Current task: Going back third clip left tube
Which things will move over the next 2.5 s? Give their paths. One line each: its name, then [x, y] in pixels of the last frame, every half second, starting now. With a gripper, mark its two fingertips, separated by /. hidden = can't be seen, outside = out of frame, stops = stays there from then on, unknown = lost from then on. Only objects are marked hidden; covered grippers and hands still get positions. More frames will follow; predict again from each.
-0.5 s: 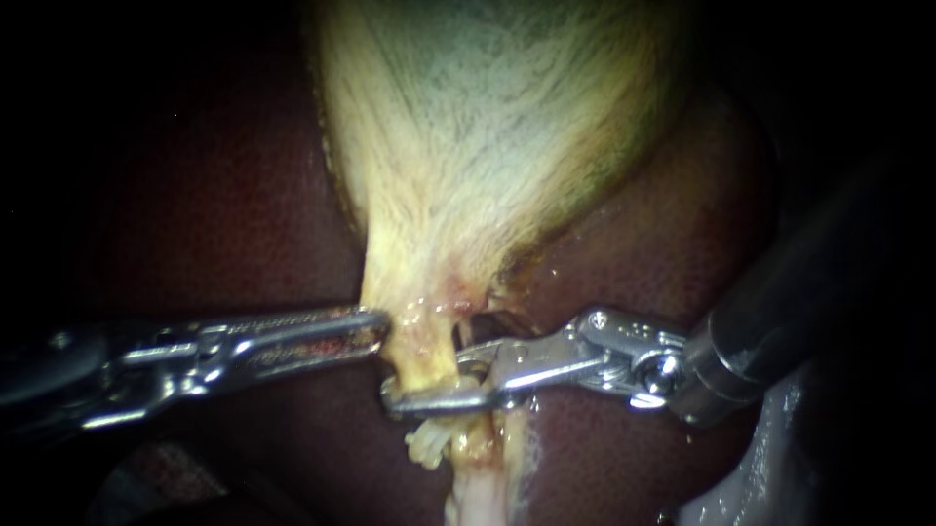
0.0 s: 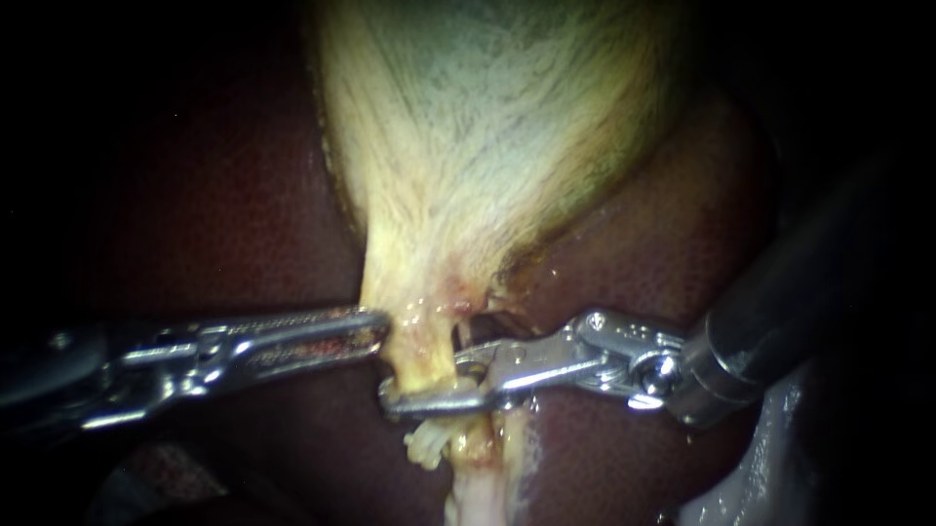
white surgical clip: [430, 394] [428, 390] [426, 385] [423, 383] [439, 371] [461, 364]
left gripper: [389, 317]/[382, 340] [386, 318]/[379, 340] [382, 318]/[376, 340] [380, 316]/[374, 339] [399, 307]/[395, 330] [440, 295]/[436, 316]
right gripper: [385, 387]/[389, 409] [417, 363]/[428, 414] [450, 339]/[466, 420] [556, 301]/[570, 386] [565, 288]/[579, 377] [563, 289]/[578, 378]

